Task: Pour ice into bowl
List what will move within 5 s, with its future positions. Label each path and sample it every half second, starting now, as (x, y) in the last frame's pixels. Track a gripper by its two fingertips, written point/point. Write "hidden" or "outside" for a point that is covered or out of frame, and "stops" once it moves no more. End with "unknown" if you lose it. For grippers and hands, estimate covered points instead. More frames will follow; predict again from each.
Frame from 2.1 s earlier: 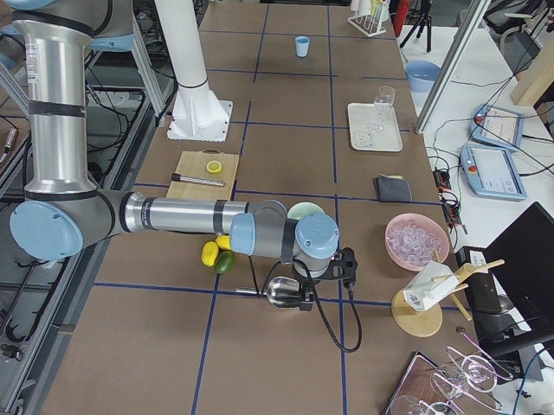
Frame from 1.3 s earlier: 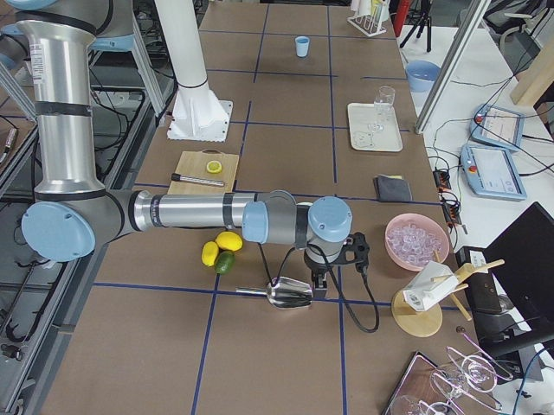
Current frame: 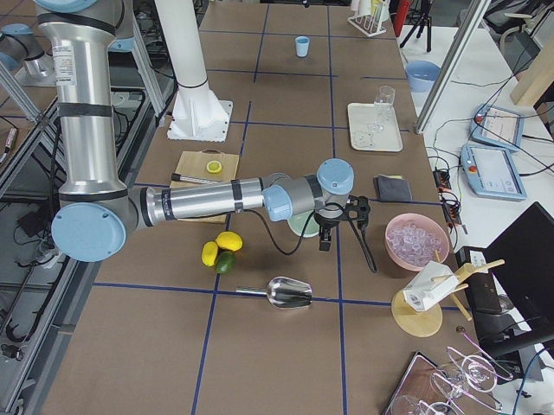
light green bowl: (306, 220) (306, 220) (307, 219) (307, 219) (307, 219) (308, 200) (310, 177) (310, 149) (308, 110) (307, 100) (307, 93)
robot's left gripper: (310, 0)/(308, 7) (306, 1)/(305, 9) (304, 4)/(303, 12) (303, 5)/(303, 13) (303, 6)/(302, 14) (298, 18)/(298, 26) (295, 21)/(295, 29) (289, 31)/(290, 39) (288, 35)/(289, 43) (292, 36)/(294, 43) (296, 36)/(297, 44)
robot's right gripper: (324, 220)/(323, 246) (315, 219)/(313, 243) (310, 219)/(309, 241) (307, 223)/(305, 243) (304, 230)/(303, 236) (303, 225)/(302, 226) (302, 197)/(302, 198) (305, 157)/(305, 158) (301, 119)/(300, 120) (300, 103)/(300, 104) (300, 97)/(299, 97)

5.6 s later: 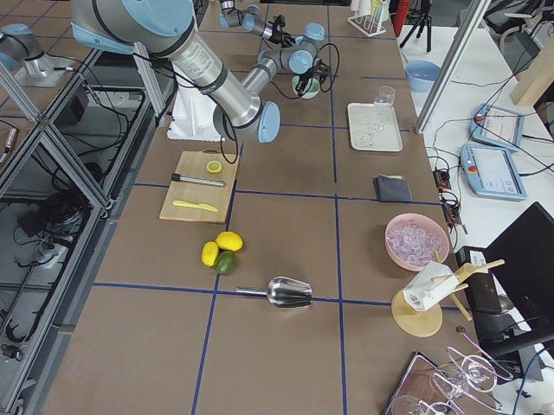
light blue cup: (302, 47) hidden hidden hidden hidden hidden hidden hidden (309, 37) (310, 39) (312, 41)
robot's left gripper: (297, 41)/(299, 50) (298, 45)/(299, 54) (298, 45)/(299, 54) (299, 44)/(300, 54) (300, 43)/(302, 52) (303, 43)/(304, 53) (305, 42)/(307, 52) (307, 43)/(308, 51) (313, 38)/(313, 46) (315, 37)/(314, 45) (319, 41)/(316, 51)
robot's right gripper: (300, 95)/(300, 96) (297, 96)/(296, 97) (295, 95)/(295, 96) (298, 96)/(298, 97) (301, 87)/(295, 98) (303, 80)/(297, 93) (311, 78)/(304, 91) (318, 86)/(311, 98) (315, 100)/(308, 114) (309, 114)/(303, 129) (308, 115)/(302, 130)

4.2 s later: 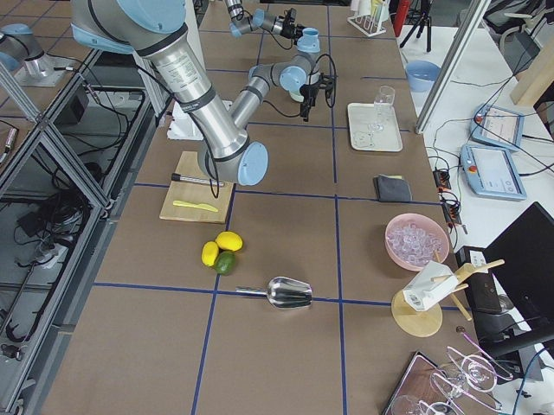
light blue cup: (309, 37) (311, 39) (313, 42) (314, 45) (312, 51) (310, 57) (308, 61) hidden hidden hidden hidden
robot's left gripper: (314, 36)/(313, 44) (317, 39)/(315, 48) (320, 42)/(317, 52) (322, 42)/(319, 54) (321, 46)/(317, 59) (315, 51)/(311, 65) (314, 57)/(310, 70) (311, 55)/(306, 68) (310, 55)/(305, 66) (310, 54)/(304, 63) (310, 54)/(304, 61)

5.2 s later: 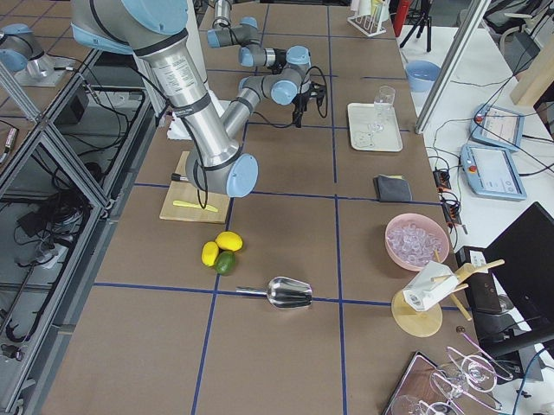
light blue cup: hidden hidden hidden hidden hidden (305, 61) (304, 56) (304, 51) (303, 45) (302, 40) (302, 36)
robot's left gripper: (310, 53)/(304, 60) (310, 53)/(304, 60) (310, 53)/(304, 60) (310, 52)/(304, 61) (308, 51)/(305, 64) (307, 53)/(305, 67) (306, 55)/(304, 69) (306, 51)/(305, 63) (306, 41)/(304, 51) (306, 37)/(305, 45) (307, 34)/(306, 41)

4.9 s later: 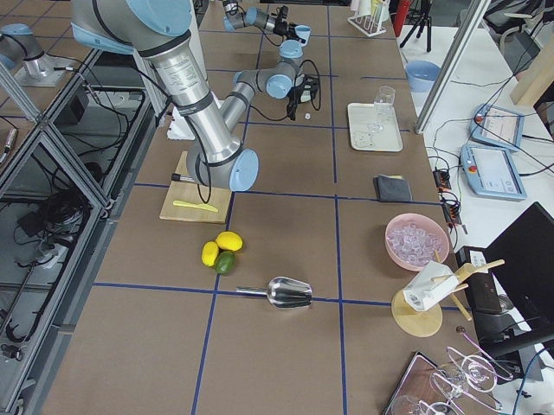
light blue cup: (301, 35) (303, 39) (304, 42) (304, 44) stops
robot's right gripper: (298, 104)/(293, 119) (297, 101)/(291, 116) (297, 99)/(292, 114) (297, 99)/(292, 114) (297, 96)/(293, 111) (300, 92)/(295, 105) (302, 89)/(297, 103) (303, 90)/(298, 103) (302, 92)/(297, 105) (300, 95)/(296, 106) (297, 98)/(295, 105)

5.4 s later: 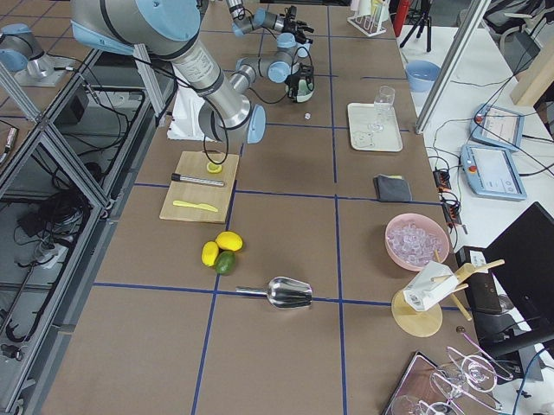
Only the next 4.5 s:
light green bowl: (300, 90) (299, 81) (301, 80) (304, 92) (305, 114) (304, 147) (302, 187) (300, 217) (299, 221) (298, 226)
robot's left gripper: (314, 30)/(313, 41) (322, 21)/(320, 32) (331, 4)/(328, 18) outside/(330, 12) outside/(325, 11) (327, 0)/(322, 10) (324, 1)/(319, 10) stops
robot's right gripper: (295, 100)/(295, 102) (297, 91)/(296, 91) (299, 88)/(299, 89) (302, 103)/(302, 105) (305, 127)/(304, 128) (304, 159)/(304, 160) (301, 202)/(301, 204) (297, 234)/(297, 236) (291, 236)/(290, 247) (294, 228)/(292, 253)

